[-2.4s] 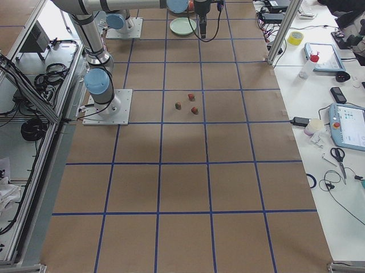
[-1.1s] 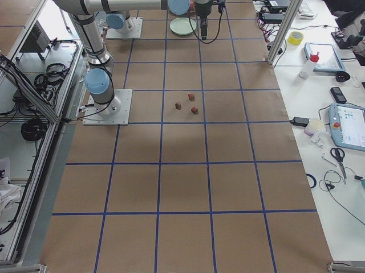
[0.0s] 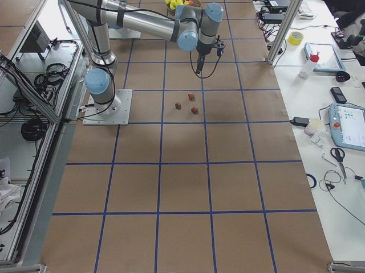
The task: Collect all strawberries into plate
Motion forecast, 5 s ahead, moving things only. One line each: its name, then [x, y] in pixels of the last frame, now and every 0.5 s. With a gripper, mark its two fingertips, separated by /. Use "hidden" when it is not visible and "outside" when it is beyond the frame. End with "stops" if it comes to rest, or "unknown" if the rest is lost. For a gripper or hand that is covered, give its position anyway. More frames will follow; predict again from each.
red strawberry: [191, 97] [191, 97] [191, 97] [191, 97] [191, 97] [191, 97] [192, 85] [193, 73] hidden hidden hidden
robot's right gripper: [199, 63]/[197, 74] [193, 80]/[192, 91] [188, 90]/[188, 100] [189, 95]/[189, 103] [191, 95]/[190, 103] [191, 96]/[191, 100] [194, 91]/[193, 95] [194, 73]/[193, 77] [197, 58]/[196, 61] [196, 55]/[195, 59] [198, 51]/[195, 61]

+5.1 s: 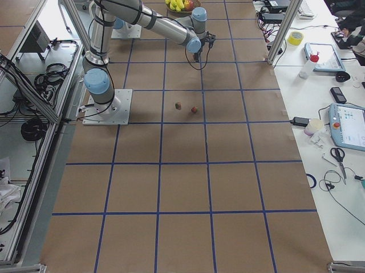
robot's right gripper: [201, 52]/[197, 62] [202, 69]/[200, 80] [202, 92]/[201, 103] [198, 102]/[198, 113] [194, 104]/[195, 114] [194, 107]/[194, 113] [196, 105]/[196, 109] [195, 90]/[194, 93] [188, 71]/[186, 74] [184, 59]/[182, 62] [186, 52]/[183, 55]

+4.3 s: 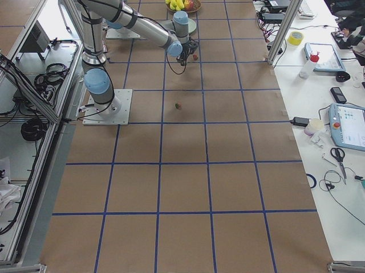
robot's right gripper: [184, 63]/[182, 66] [184, 54]/[182, 57] [187, 51]/[184, 54] [189, 50]/[186, 53] [191, 48]/[185, 54] [196, 48]/[189, 55] [193, 61]/[188, 70] [190, 77]/[188, 87] [187, 90]/[189, 102] [180, 96]/[182, 107] [178, 101]/[179, 111]

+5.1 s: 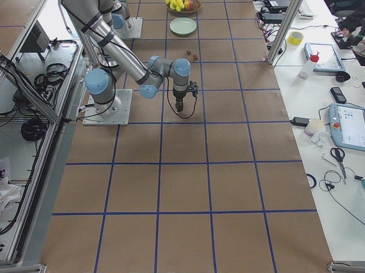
red strawberry with green top: [178, 106] [180, 99] [182, 93] hidden hidden hidden hidden hidden [182, 49] stops
robot's right gripper: [178, 102]/[179, 112] [177, 105]/[177, 110] [181, 95]/[181, 99] [184, 73]/[183, 77] [181, 55]/[179, 59] [181, 46]/[178, 48] [183, 44]/[180, 47] [182, 46]/[179, 49] [185, 44]/[178, 50] [187, 41]/[180, 48] [195, 45]/[189, 54]

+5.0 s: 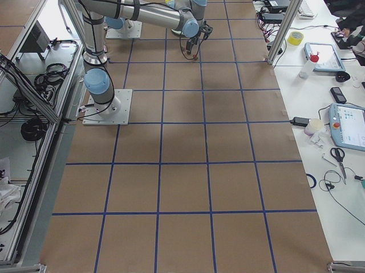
red strawberry with green top: [182, 49] [182, 49] [182, 49] [182, 49] [182, 49] [184, 48] [186, 46] [186, 37] [187, 28] hidden hidden
robot's left gripper: outside/[187, 6] [189, 16]/[187, 23] [185, 32]/[182, 39] [183, 41]/[179, 48] [183, 45]/[180, 51] [183, 48]/[181, 52] [187, 46]/[185, 49] [188, 36]/[186, 39] [188, 27]/[186, 29] [188, 19]/[186, 21] [189, 19]/[185, 22]
robot's right gripper: [195, 45]/[189, 54] [200, 46]/[196, 56] [203, 33]/[202, 44] [202, 29]/[204, 40] [205, 25]/[206, 35] [203, 24]/[204, 34] stops

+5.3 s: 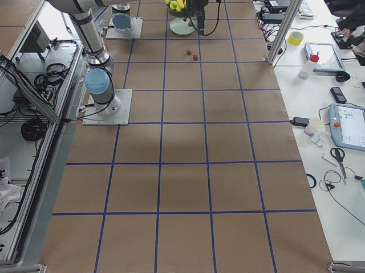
red strawberry: [189, 52] [189, 52] [189, 52] [189, 52] [189, 52] [189, 52] hidden hidden hidden hidden [179, 24]
robot's left gripper: [191, 18]/[184, 22] [188, 26]/[185, 32] [187, 38]/[186, 44] [189, 45]/[188, 51] [190, 49]/[189, 54] [190, 51]/[189, 53] [193, 35]/[193, 38] [192, 20]/[191, 23] [188, 21]/[187, 23] [190, 17]/[188, 23] [191, 21]/[191, 28]

